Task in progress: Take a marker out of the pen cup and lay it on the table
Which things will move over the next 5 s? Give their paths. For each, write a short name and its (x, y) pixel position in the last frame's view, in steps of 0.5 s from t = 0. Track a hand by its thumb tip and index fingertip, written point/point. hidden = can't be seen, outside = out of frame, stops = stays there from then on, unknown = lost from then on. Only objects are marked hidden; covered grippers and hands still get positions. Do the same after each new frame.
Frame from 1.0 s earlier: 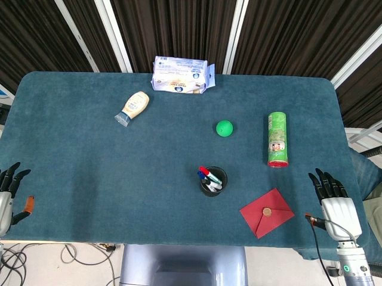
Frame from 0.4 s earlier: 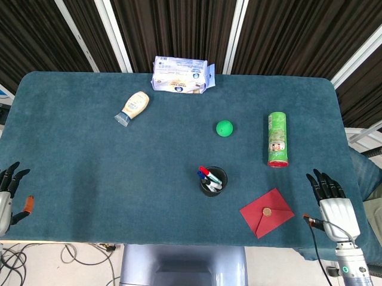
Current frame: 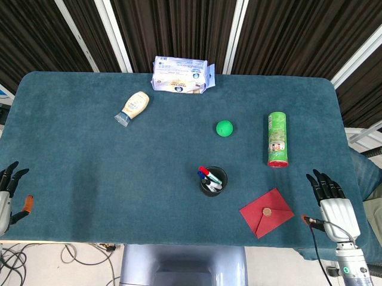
white marker with black cap: (212, 184) (212, 184) (212, 184) (212, 184) (212, 184) (212, 184) (212, 184) (212, 184) (213, 182) (229, 170) (264, 162)
right robot hand: (302, 216)/(307, 175) (282, 207)/(282, 166) (244, 189)/(237, 166) (224, 189)/(220, 168) (213, 188)/(209, 172) (210, 189)/(205, 176) (208, 189)/(203, 178) (206, 188)/(203, 181) (207, 185)/(205, 179) (226, 170)/(225, 166) (266, 160)/(266, 157)

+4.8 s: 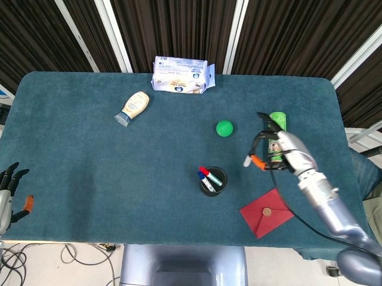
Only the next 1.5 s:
white marker with black cap: (249, 157) (286, 170) (272, 178) (251, 182)
right robot hand: (252, 156)/(251, 153) (288, 166)/(288, 163) (270, 182)/(269, 161) (272, 178)/(270, 135)

